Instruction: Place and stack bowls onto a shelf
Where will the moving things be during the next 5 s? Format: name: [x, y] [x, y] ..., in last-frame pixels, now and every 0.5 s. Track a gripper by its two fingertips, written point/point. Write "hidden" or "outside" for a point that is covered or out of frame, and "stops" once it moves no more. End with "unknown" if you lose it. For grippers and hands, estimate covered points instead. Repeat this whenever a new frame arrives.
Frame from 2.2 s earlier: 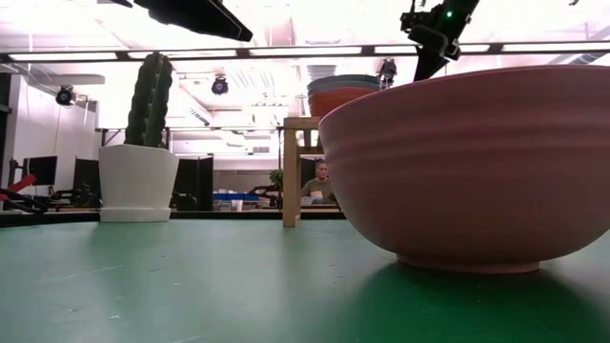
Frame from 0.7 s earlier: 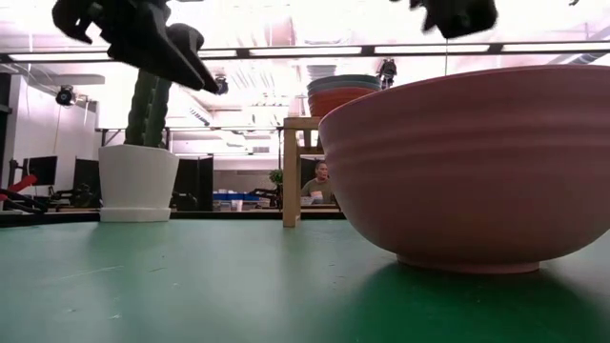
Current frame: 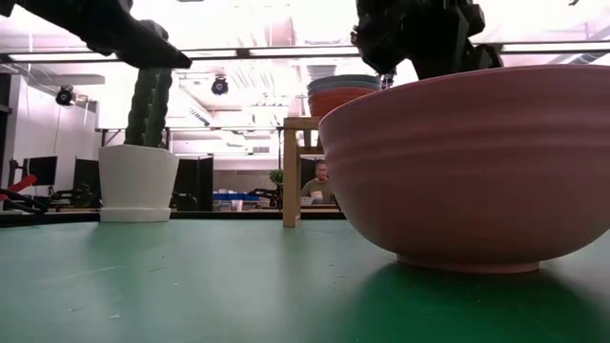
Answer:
pink bowl: [478, 164] [479, 163] [481, 161] [372, 49] [319, 4] [348, 37] [345, 84] stops
robot's left gripper: [189, 63]/[175, 54] [180, 50]/[165, 39] [181, 47]/[166, 36] [183, 40]/[168, 29] stops
robot's right gripper: [436, 122]/[447, 131] [436, 120]/[439, 130] [418, 178]/[417, 183] [380, 130]/[380, 131] outside [376, 33]/[376, 33] [367, 72]/[370, 73] [359, 55]/[367, 59] [346, 66]/[347, 66] [333, 58]/[333, 58] [321, 68]/[321, 68]

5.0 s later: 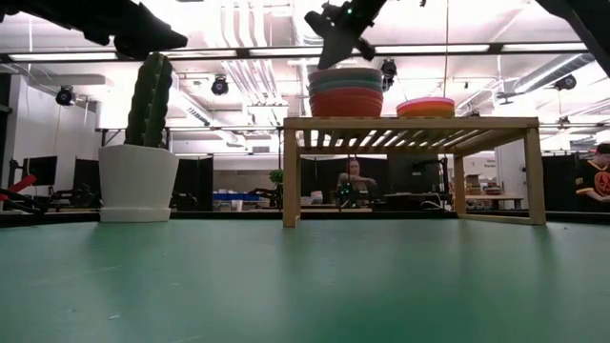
robot's left gripper: [183, 38]/[168, 27] [183, 40]/[168, 29] [182, 43]/[167, 33] [168, 41]/[152, 30] [152, 48]/[136, 32] [154, 37]/[141, 21] [139, 61]/[133, 51] [135, 82]/[134, 82] [145, 83]/[144, 83] stops
robot's right gripper: [321, 68]/[321, 68] [321, 79]/[321, 79] [319, 67]/[319, 67] [321, 21]/[321, 21] [400, 18]/[400, 19] [458, 37]/[457, 37] [481, 46]/[481, 46] [491, 66]/[491, 66] [487, 107]/[487, 107] stops

